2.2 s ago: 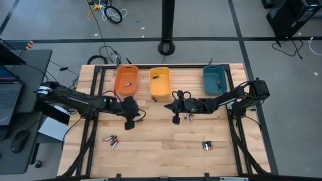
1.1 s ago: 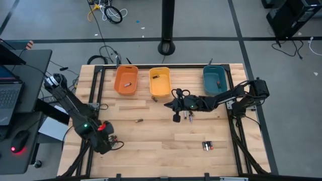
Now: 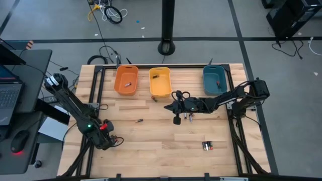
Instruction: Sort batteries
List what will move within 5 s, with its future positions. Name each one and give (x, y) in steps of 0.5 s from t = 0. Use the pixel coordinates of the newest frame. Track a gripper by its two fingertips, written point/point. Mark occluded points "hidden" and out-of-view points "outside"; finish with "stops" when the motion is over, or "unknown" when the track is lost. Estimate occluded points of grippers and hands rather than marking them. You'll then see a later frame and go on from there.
robot's left gripper: (106, 135)/(109, 140) (107, 134)/(108, 137) (108, 135)/(108, 136) (111, 133)/(111, 134) (120, 119)/(121, 120) (123, 87)/(124, 88) (126, 82)/(127, 83) (127, 84)/(128, 85) (126, 83)/(128, 84) (130, 73)/(130, 73) (139, 78)/(139, 78)

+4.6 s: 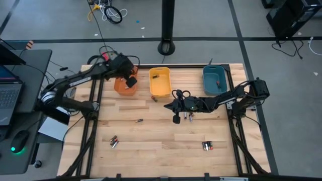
robot's left gripper: (131, 72)/(131, 72) (140, 80)/(140, 81) (140, 87)/(140, 88) (138, 88)/(138, 89) stops
robot's right gripper: (164, 107)/(164, 106) (170, 108)/(170, 107) (174, 107)/(174, 107) (161, 108)/(162, 106) (154, 105)/(157, 102) (155, 101)/(158, 96) (154, 102)/(157, 99) (155, 105)/(156, 103) (176, 93)/(177, 92) (205, 78)/(206, 77) (208, 82)/(210, 81)

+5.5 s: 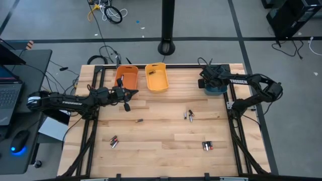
robot's right gripper: (210, 83)/(211, 83) (208, 83)/(214, 82) (181, 73)/(181, 73) (164, 75)/(164, 74) (162, 76)/(162, 76) (164, 77)/(164, 77) (168, 78)/(168, 78) (172, 83)/(172, 83) (181, 108)/(181, 106) (183, 111)/(186, 108) (183, 114)/(186, 112)

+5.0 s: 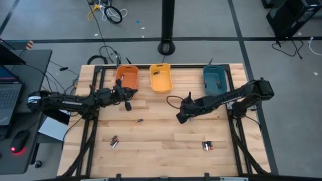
robot's left gripper: (138, 90)/(138, 90) (138, 90)/(138, 91) (138, 91)/(138, 91) (138, 91)/(138, 92) (138, 91)/(138, 91) (139, 93)/(139, 93) (139, 94)/(139, 96) (140, 97)/(139, 104) (145, 99)/(144, 106) (145, 101)/(144, 103) (145, 99)/(144, 101)
robot's right gripper: (183, 114)/(186, 112) (182, 115)/(185, 113) (183, 118)/(186, 116) (183, 119)/(185, 117) (181, 117)/(182, 115) (169, 111)/(170, 109) (147, 103)/(148, 101) (143, 103)/(144, 100) (142, 103)/(143, 100) (142, 103)/(143, 100) (143, 102)/(144, 97)

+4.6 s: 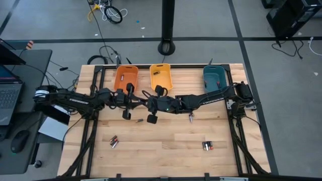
silver battery: (141, 101) (145, 100) (146, 88) hidden hidden hidden hidden hidden hidden hidden (132, 83)
robot's left gripper: (145, 101)/(144, 103) (145, 98)/(145, 100) (147, 87)/(147, 89) (131, 73)/(132, 74) (130, 77)/(131, 78) (129, 79)/(130, 80) (129, 78)/(130, 80) (128, 78)/(130, 80) (130, 71)/(131, 72) (139, 81)/(139, 81) (141, 104)/(141, 104)
robot's right gripper: (142, 103)/(143, 100) (143, 100)/(145, 95) (156, 93)/(159, 88) (163, 93)/(164, 92) (165, 95)/(166, 94) (165, 95)/(165, 95) (165, 96)/(165, 95) (165, 96)/(165, 95) (165, 96)/(165, 95) (166, 99)/(166, 99) (163, 108)/(163, 108)

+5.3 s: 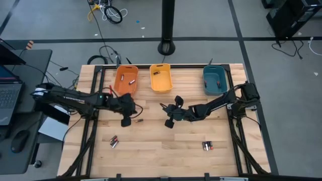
black and copper battery: (139, 120) (139, 120) (140, 118) (141, 117) hidden hidden hidden hidden hidden hidden (157, 79)
robot's left gripper: (137, 113)/(137, 113) (138, 118)/(138, 122) (139, 118)/(140, 125) (139, 118)/(139, 119) (148, 97)/(149, 99) (158, 76)/(159, 78) (159, 79)/(159, 80) (158, 79)/(158, 80) (157, 79)/(158, 81) (159, 75)/(159, 77) (160, 72)/(160, 72)

